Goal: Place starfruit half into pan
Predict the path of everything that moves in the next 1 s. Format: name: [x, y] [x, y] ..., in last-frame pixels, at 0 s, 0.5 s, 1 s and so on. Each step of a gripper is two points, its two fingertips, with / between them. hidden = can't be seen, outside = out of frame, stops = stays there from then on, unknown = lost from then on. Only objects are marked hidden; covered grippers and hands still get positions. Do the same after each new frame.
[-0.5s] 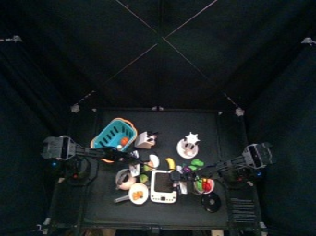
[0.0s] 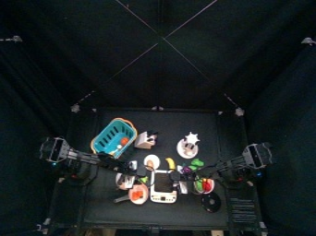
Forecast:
left gripper: [139, 183]/[144, 169] [143, 188]/[147, 174] [143, 187]/[147, 174]

